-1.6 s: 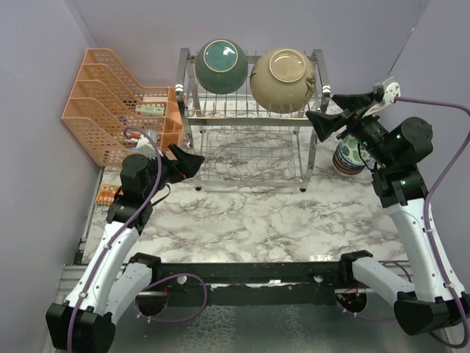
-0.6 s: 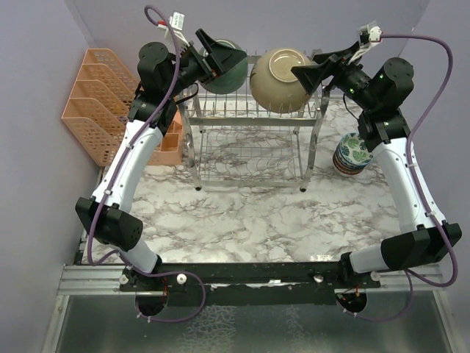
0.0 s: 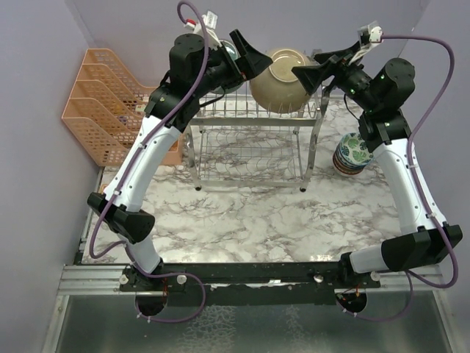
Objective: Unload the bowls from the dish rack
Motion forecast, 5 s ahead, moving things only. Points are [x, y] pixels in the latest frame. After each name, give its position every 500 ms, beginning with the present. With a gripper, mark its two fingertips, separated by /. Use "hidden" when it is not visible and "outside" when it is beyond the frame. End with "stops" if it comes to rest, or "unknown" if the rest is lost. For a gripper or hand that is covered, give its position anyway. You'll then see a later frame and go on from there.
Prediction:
robot's left gripper: [248, 69]/[270, 58] [243, 84]/[268, 73] [247, 88]/[269, 77] [249, 85]/[260, 78] [248, 85]/[258, 78] [246, 82]/[246, 82] [233, 80]/[233, 80] [231, 83]/[231, 83] [243, 92]/[243, 92] [246, 92]/[246, 92] [250, 92]/[250, 92]

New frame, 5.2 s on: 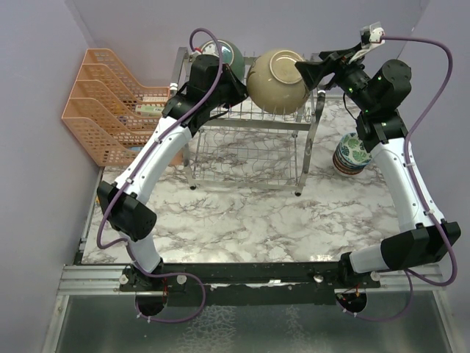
beige bowl: [278, 82] [280, 81] [281, 79] [283, 78] [285, 76] [286, 74] [288, 73] stops
robot's left gripper: [251, 91]/[251, 91] [257, 90]/[257, 90] [256, 90]/[263, 85] [254, 88]/[264, 81] [255, 86]/[265, 79] [259, 80]/[268, 73] [266, 72]/[274, 65] [266, 72]/[275, 64] [268, 71]/[276, 63] [269, 70]/[277, 62] [271, 67]/[279, 59]
robot's right gripper: [299, 61]/[320, 53] [297, 62]/[317, 56] [297, 61]/[317, 55] [297, 59]/[317, 53] [297, 58]/[317, 53] [301, 55]/[321, 49] [297, 58]/[316, 50] [291, 62]/[307, 54] [292, 71]/[312, 57] [291, 71]/[307, 60] [289, 69]/[303, 58]

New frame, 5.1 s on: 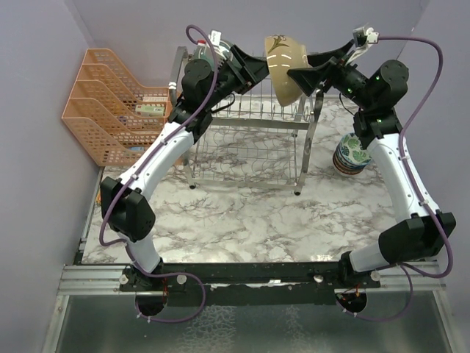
beige bowl: [287, 69] [284, 70] [280, 71] [278, 71] [278, 69] [280, 63] [280, 60] [282, 57] [283, 54] [286, 52] [289, 46]
green bowl: [217, 65] [217, 65] [217, 65] [218, 65] [220, 63] [226, 56] [228, 55] [232, 51] [235, 49] stops
metal dish rack: [247, 121] [247, 120] [247, 120] [247, 120] [248, 117] [251, 112] [253, 111] [254, 109] stops
robot's left gripper: [267, 72]/[276, 64] [269, 75]/[271, 73] [264, 69]/[265, 67] [265, 67]/[265, 62] [268, 62]/[268, 61] [271, 57]/[271, 56] [271, 55]/[270, 54] [269, 53]/[269, 53] [272, 50]/[272, 50] [275, 48]/[274, 48] [279, 42]/[279, 42]
robot's right gripper: [289, 70]/[303, 58] [286, 74]/[300, 63] [286, 74]/[301, 62] [286, 76]/[300, 65] [286, 78]/[301, 67] [296, 78]/[315, 68] [296, 81]/[314, 72] [296, 83]/[315, 73] stops

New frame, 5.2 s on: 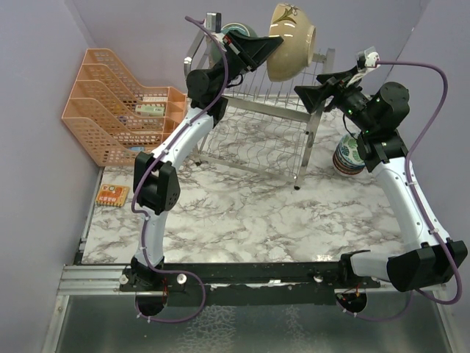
beige bowl: [290, 42] [284, 39] [273, 39] [260, 39] [247, 41] [240, 73] [234, 105] [227, 134] [219, 155] [211, 175] [198, 183]
robot's left gripper: [279, 34]/[278, 34] [271, 27]/[271, 27] [260, 23]/[260, 23] [246, 23]/[246, 23] [229, 35]/[228, 36] [219, 67]/[218, 67] [220, 102]/[219, 103] [218, 131]/[217, 132] [221, 149]/[221, 149] [216, 165]/[216, 164] [200, 176]/[202, 176]
robot's right gripper: [298, 85]/[317, 76] [298, 86]/[317, 76] [298, 85]/[317, 76] [298, 85]/[317, 76] [297, 86]/[315, 76] [296, 86]/[315, 76] [296, 90]/[314, 79] [295, 92]/[312, 82] [291, 100]/[308, 91] stops

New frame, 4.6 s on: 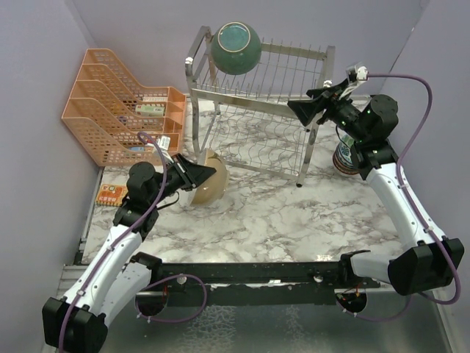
beige bowl: [208, 179] [196, 184] [184, 189] [182, 191] stops
robot's left gripper: [214, 168]/[215, 167] [196, 177]/[198, 177] [197, 181]/[199, 180] [204, 188]/[206, 188] [197, 183]/[212, 184] [196, 159]/[215, 159] [173, 124]/[191, 123] [187, 119]/[203, 119] [198, 119]/[199, 119] [192, 123]/[204, 124] [194, 131]/[203, 131]
robot's right gripper: [291, 100]/[307, 91] [291, 101]/[307, 91] [290, 100]/[307, 90] [291, 101]/[308, 90] [293, 102]/[311, 92] [297, 100]/[314, 90] [293, 92]/[307, 81] [294, 90]/[309, 78] stops

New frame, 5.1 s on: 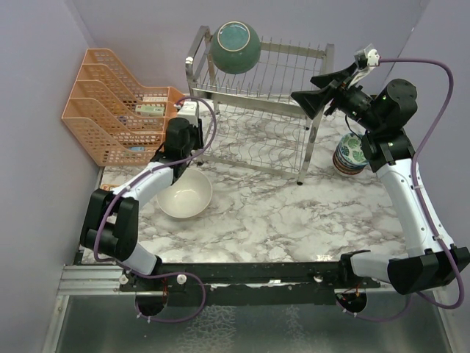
green bowl: [236, 47] [239, 51] [242, 55] [243, 57] [243, 58] [243, 58] [243, 58] [243, 58] [243, 59] [241, 60] [239, 62]
metal dish rack: [256, 105] [261, 107] [267, 108] stops
robot's left gripper: [195, 131]/[202, 132] [195, 134]/[200, 134] [205, 143]/[209, 143] [203, 147]/[220, 149] [198, 149]/[216, 151] [196, 149]/[215, 152] [198, 151]/[214, 153] [201, 153]/[216, 155] [211, 155]/[224, 158] stops
robot's right gripper: [294, 91]/[311, 78] [294, 91]/[311, 78] [294, 91]/[311, 79] [283, 50]/[297, 43] [270, 52]/[279, 57] [268, 48]/[274, 55] [270, 46]/[281, 52] [263, 46]/[277, 50] [256, 52]/[271, 58] [254, 52]/[267, 59] [253, 54]/[261, 62]

